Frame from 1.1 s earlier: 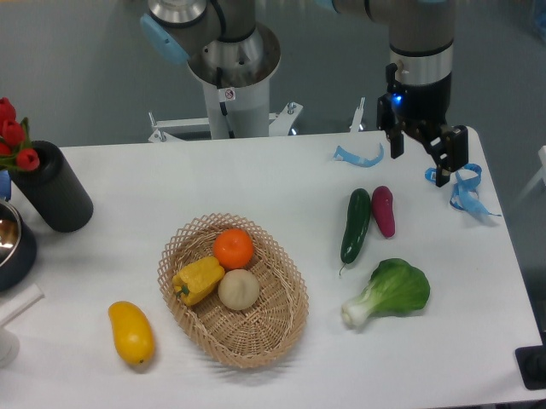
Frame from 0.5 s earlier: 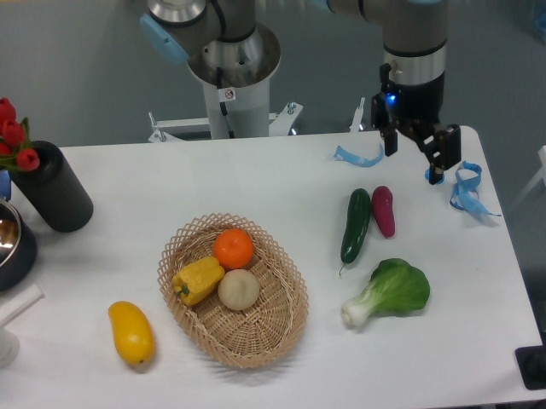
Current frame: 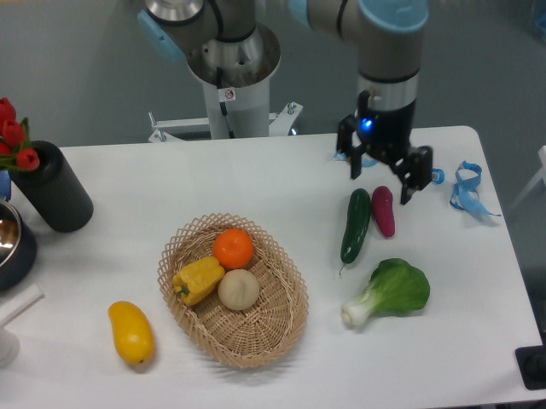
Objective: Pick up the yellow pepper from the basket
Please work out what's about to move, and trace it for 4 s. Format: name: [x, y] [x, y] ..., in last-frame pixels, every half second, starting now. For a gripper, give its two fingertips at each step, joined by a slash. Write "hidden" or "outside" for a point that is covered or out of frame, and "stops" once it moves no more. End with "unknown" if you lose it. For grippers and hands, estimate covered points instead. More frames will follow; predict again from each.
yellow bell pepper: [198, 280] [198, 280] [198, 280] [198, 280] [198, 280] [198, 281] [219, 282] [270, 282] [321, 281]
gripper: [407, 196]/[360, 174] [334, 240]/[285, 218] [259, 268]/[214, 242] [234, 277]/[199, 246] [220, 290]/[187, 259] [217, 293]/[185, 262] [205, 287]/[195, 276] [227, 292]/[215, 282] [333, 282]/[317, 273]

